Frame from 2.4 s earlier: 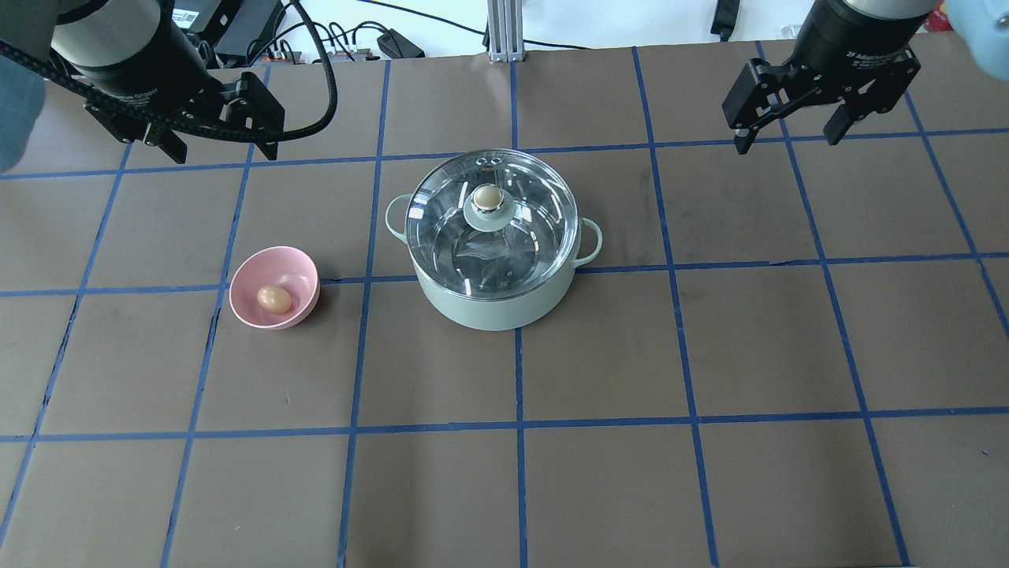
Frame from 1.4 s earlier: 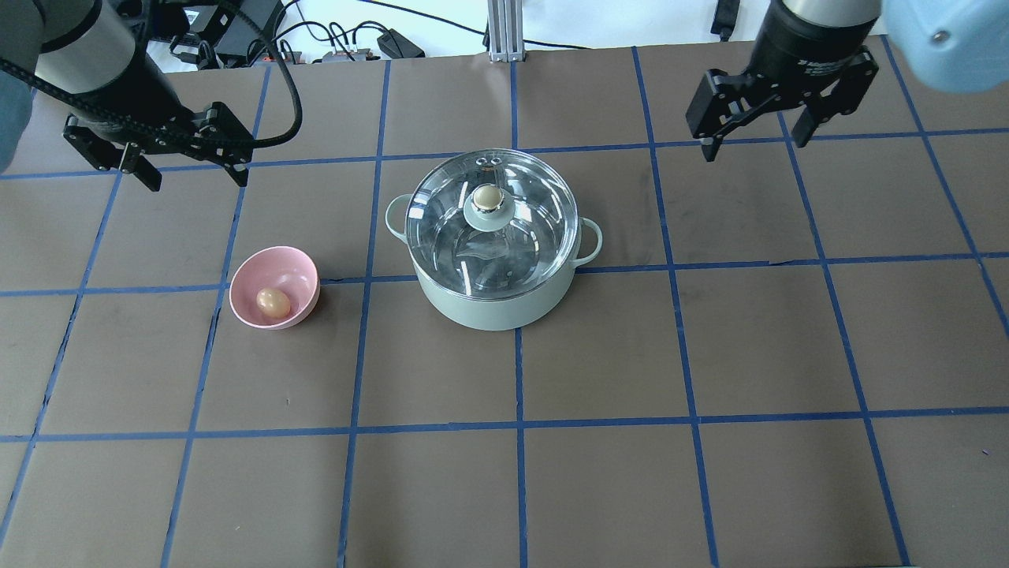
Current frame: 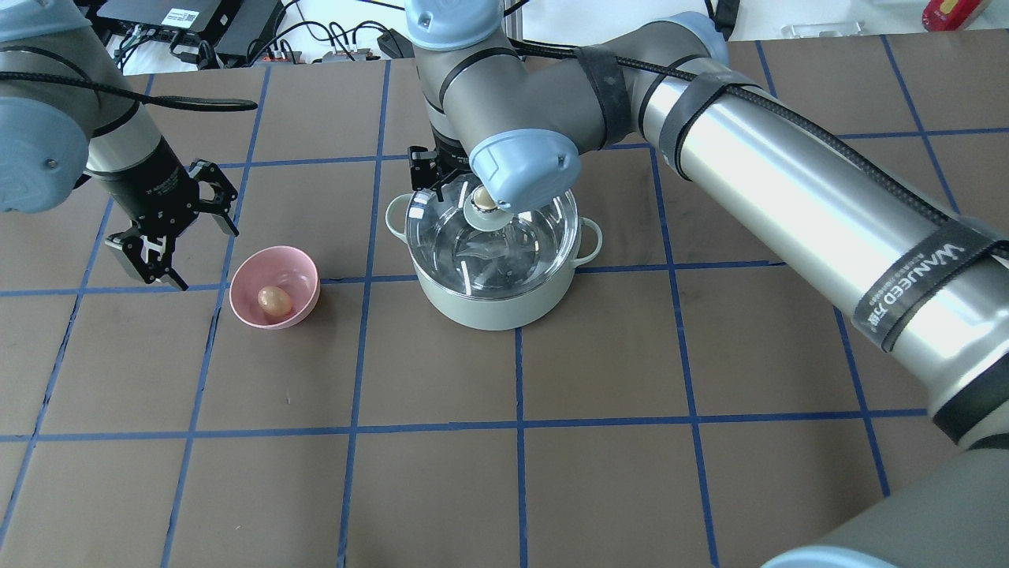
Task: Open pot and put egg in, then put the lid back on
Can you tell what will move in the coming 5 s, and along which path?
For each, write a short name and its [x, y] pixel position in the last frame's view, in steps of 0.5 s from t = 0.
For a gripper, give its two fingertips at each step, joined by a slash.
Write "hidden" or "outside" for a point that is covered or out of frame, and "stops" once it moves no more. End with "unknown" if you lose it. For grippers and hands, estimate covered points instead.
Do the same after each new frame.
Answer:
glass pot lid: [492, 221] [492, 221] [492, 221] [492, 221] [483, 224] [489, 213] [575, 174] [676, 150] [730, 145] [734, 152] [733, 155]
robot's left gripper: [185, 286]/[232, 237] [212, 279]/[251, 230] [221, 260]/[253, 210] [241, 262]/[274, 212] [249, 279]/[284, 232] [249, 299]/[286, 257] [252, 305]/[283, 271] [257, 309]/[287, 277] stops
robot's right gripper: [445, 199]/[509, 190] [453, 200]/[516, 191] [461, 202]/[520, 192] [466, 210]/[515, 201] [463, 214]/[499, 208] [472, 197]/[507, 193] [556, 153]/[595, 149] [669, 126]/[709, 121] [712, 125]/[752, 118] [716, 132]/[755, 125] [715, 136]/[754, 129]

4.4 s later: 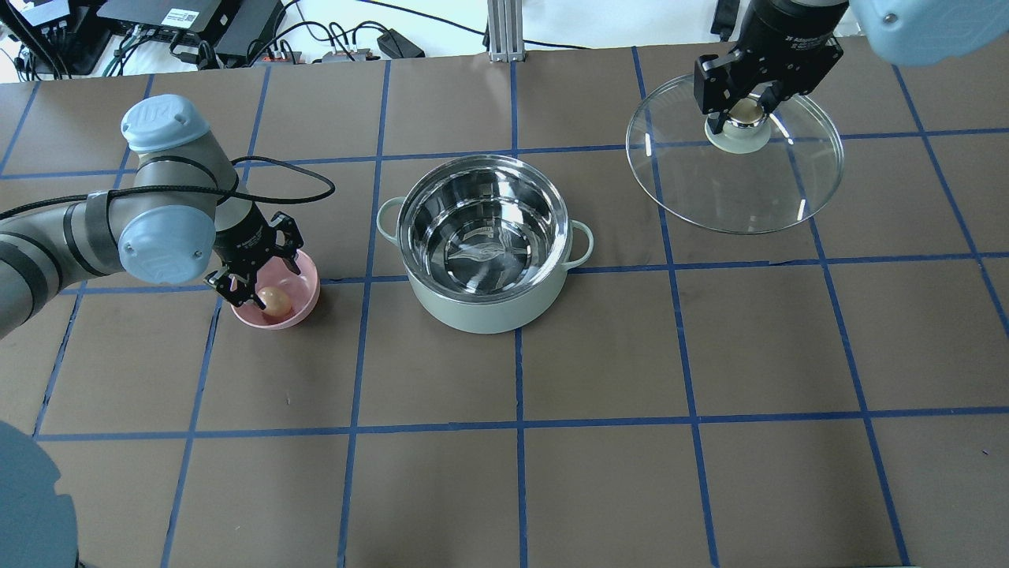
brown egg: [274, 300] [274, 300] [274, 300] [273, 299] [272, 298] [269, 295] [266, 292] [271, 282] [305, 244] [373, 222] [447, 217]
robot's left gripper: [263, 305]/[295, 273] [261, 306]/[293, 274] [265, 313]/[296, 282] [267, 319]/[298, 288] [266, 320]/[290, 296] [269, 319]/[289, 298] [268, 316]/[288, 295] [251, 300]/[272, 278] [250, 257]/[272, 232] [369, 242]/[382, 214] [451, 233]/[462, 206]

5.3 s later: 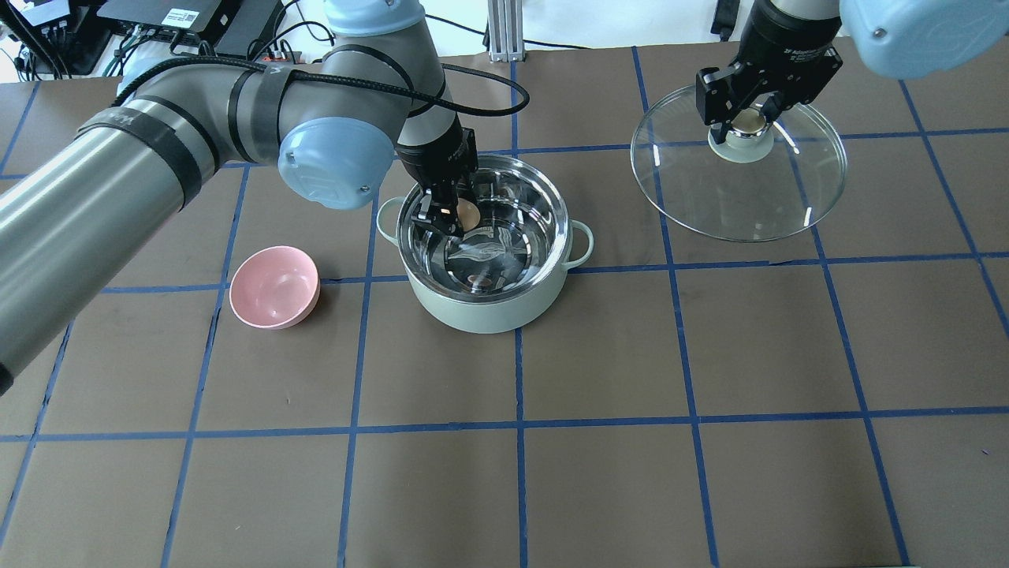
glass pot lid: [739, 161] [737, 166] [735, 170] [733, 170] [732, 172] [730, 173] [728, 174] [722, 174] [719, 172] [716, 170] [701, 170]
brown egg: [465, 215] [476, 231] [484, 232] [490, 241] [490, 248] [489, 252] [487, 255] stops
robot's left gripper: [460, 238]/[471, 211] [466, 251]/[476, 227] [482, 252]/[491, 227] [485, 258]/[494, 234] [483, 263]/[493, 239] [481, 269]/[490, 246] [480, 272]/[491, 246] [475, 272]/[494, 225] [475, 257]/[494, 207] [470, 241]/[490, 186] [405, 218]/[438, 160]
robot's right gripper: [718, 143]/[758, 135] [717, 149]/[756, 142] [714, 153]/[753, 145] [714, 153]/[753, 145] [713, 153]/[752, 146] [712, 154]/[751, 147] [710, 157]/[748, 149] [704, 155]/[743, 148] [701, 152]/[739, 145] [699, 152]/[737, 145] [687, 152]/[726, 145]

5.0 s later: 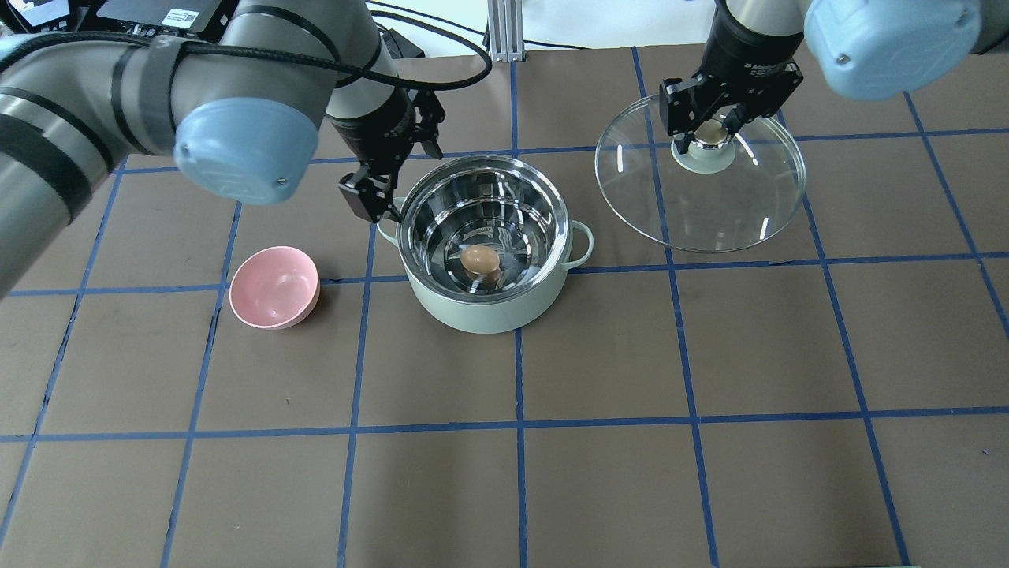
glass pot lid: [700, 170] [597, 189] [509, 217] [481, 232] stops
robot's left gripper: [399, 216]/[434, 159] [238, 187]/[309, 150] [173, 166]/[260, 153] [184, 160]/[266, 158] [203, 163]/[282, 160] [218, 156]/[294, 156] [226, 155]/[303, 155] [238, 156]/[316, 158] [233, 158]/[312, 162] [235, 163]/[314, 164] [242, 165]/[320, 166]
robot's right gripper: [685, 152]/[724, 145] [584, 166]/[623, 160] [493, 198]/[530, 190] [464, 220]/[498, 211] [455, 230]/[488, 221] [456, 226]/[489, 216] [458, 215]/[492, 205] [459, 217]/[493, 207] stops

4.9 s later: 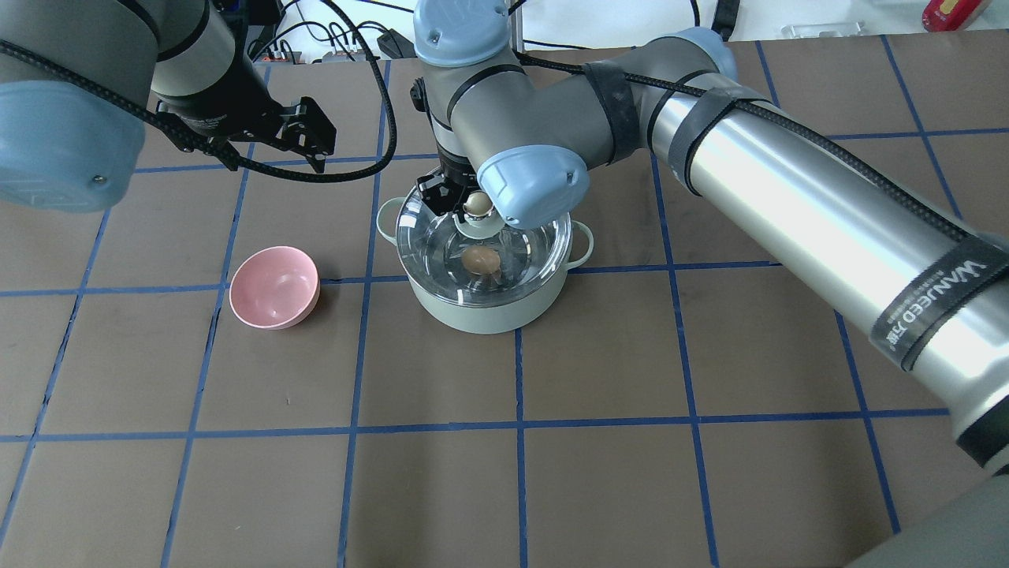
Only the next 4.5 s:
robot's left gripper: [241, 164]/[319, 166] [246, 169]/[323, 171] [247, 172]/[325, 174] [249, 174]/[327, 176] [256, 174]/[334, 178] stops
robot's right gripper: [464, 221]/[497, 210] [465, 221]/[498, 211] [461, 217]/[494, 207] [462, 216]/[495, 206] [463, 218]/[495, 207] [459, 213]/[492, 203] [449, 200]/[512, 181] [551, 168]/[623, 157] [665, 141]/[749, 140] [676, 137]/[761, 137]

